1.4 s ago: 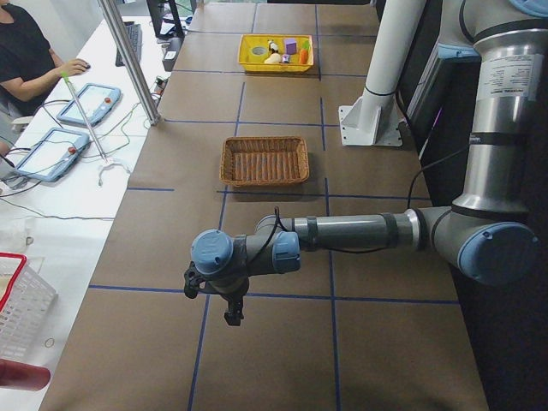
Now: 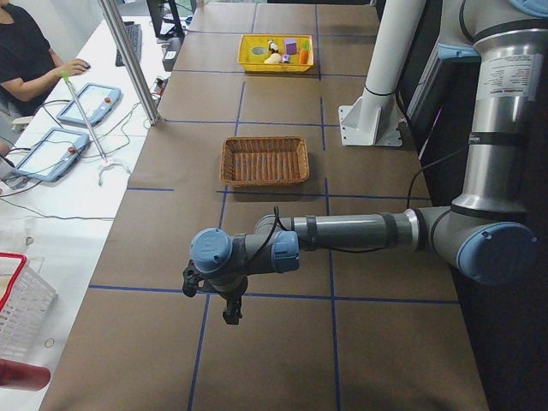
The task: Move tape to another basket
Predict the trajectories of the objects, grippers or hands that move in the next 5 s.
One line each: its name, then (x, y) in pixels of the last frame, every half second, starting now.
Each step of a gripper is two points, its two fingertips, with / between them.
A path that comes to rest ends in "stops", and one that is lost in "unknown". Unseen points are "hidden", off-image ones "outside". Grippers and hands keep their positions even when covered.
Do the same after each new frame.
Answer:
yellow tape roll: (258, 54) (258, 54) (258, 54) (258, 54) (258, 54) (258, 54) (258, 54) (254, 49) (249, 45) (246, 42) (255, 50)
left gripper: (231, 325)/(234, 319) (231, 324)/(233, 318) (230, 323)/(233, 317) (229, 323)/(232, 317) (229, 322)/(231, 316) (229, 322)/(231, 316) (229, 322)/(231, 316) (220, 312)/(223, 306) (211, 303)/(214, 297) (201, 289)/(205, 283) (212, 244)/(215, 239)
right gripper: outside outside outside (257, 30)/(257, 26) (256, 45)/(256, 41) (256, 51)/(256, 47) (257, 53)/(257, 50) (254, 47)/(254, 44) (250, 42)/(250, 39) (247, 38)/(247, 35) (257, 45)/(257, 43)

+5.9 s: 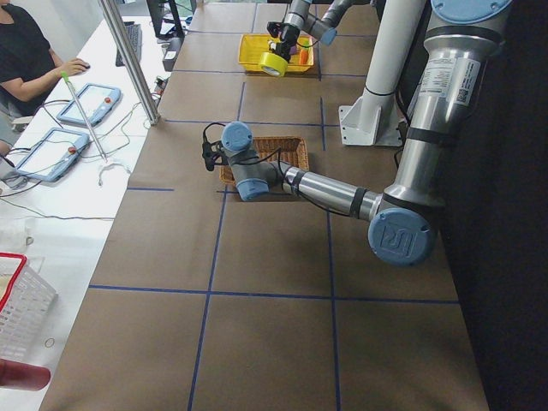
yellow tape roll: (273, 64) (290, 62) (305, 60) (315, 59) (317, 61) (318, 62) (318, 63) (319, 64) (320, 64) (321, 64) (311, 74)
left gripper: (239, 166)/(241, 161) (248, 122)/(248, 117) (260, 82)/(257, 77) (277, 57)/(273, 50) (288, 58)/(283, 50) (298, 58)/(293, 51) (306, 59)/(301, 51) (311, 59)/(307, 51) (313, 59)/(309, 53) (314, 59)/(311, 54) (304, 70)/(301, 66)
right gripper: (277, 59)/(277, 56) (294, 57)/(295, 53) (308, 54)/(310, 50) (317, 52)/(319, 48) (319, 54)/(320, 50) (320, 55)/(321, 51) (320, 56)/(322, 52) (320, 57)/(322, 52) (320, 57)/(322, 51) (320, 58)/(323, 50) (307, 62)/(310, 55)

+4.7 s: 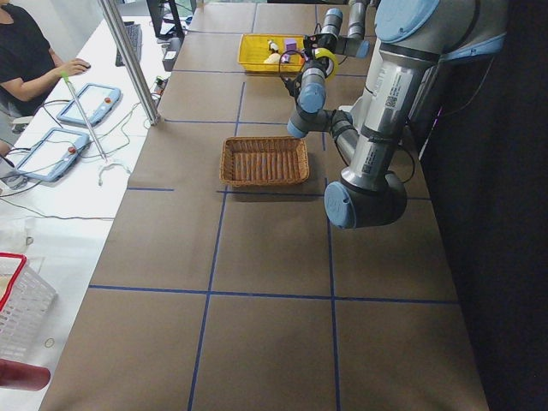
yellow tape roll: (322, 64) (303, 82) (287, 101) (280, 123) (272, 146) (266, 160) stops
left gripper: (315, 59)/(313, 55) (295, 79)/(293, 75) (279, 100)/(278, 95) (274, 122)/(274, 116) (269, 144)/(270, 138) (266, 158)/(266, 151) (259, 168)/(260, 162) (241, 198)/(242, 193) (223, 229)/(225, 223) (226, 256)/(229, 250) (230, 283)/(232, 277)
right gripper: (319, 58)/(323, 50) (298, 65)/(300, 59) (279, 66)/(280, 61) (268, 53)/(268, 49) (257, 40)/(257, 36) (250, 28)/(250, 25) (251, 21)/(251, 17) outside outside outside outside

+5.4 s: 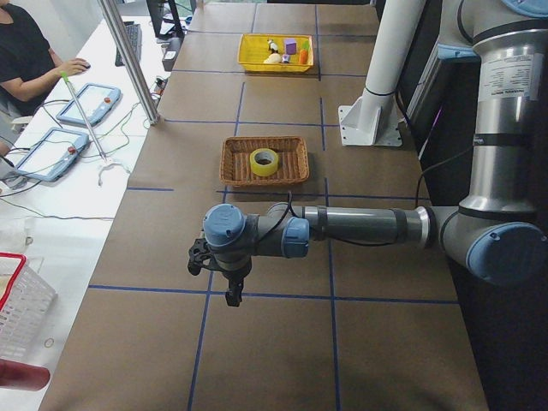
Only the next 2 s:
left gripper: (233, 307)/(235, 301) (236, 311)/(238, 305) (238, 315)/(241, 309) stops

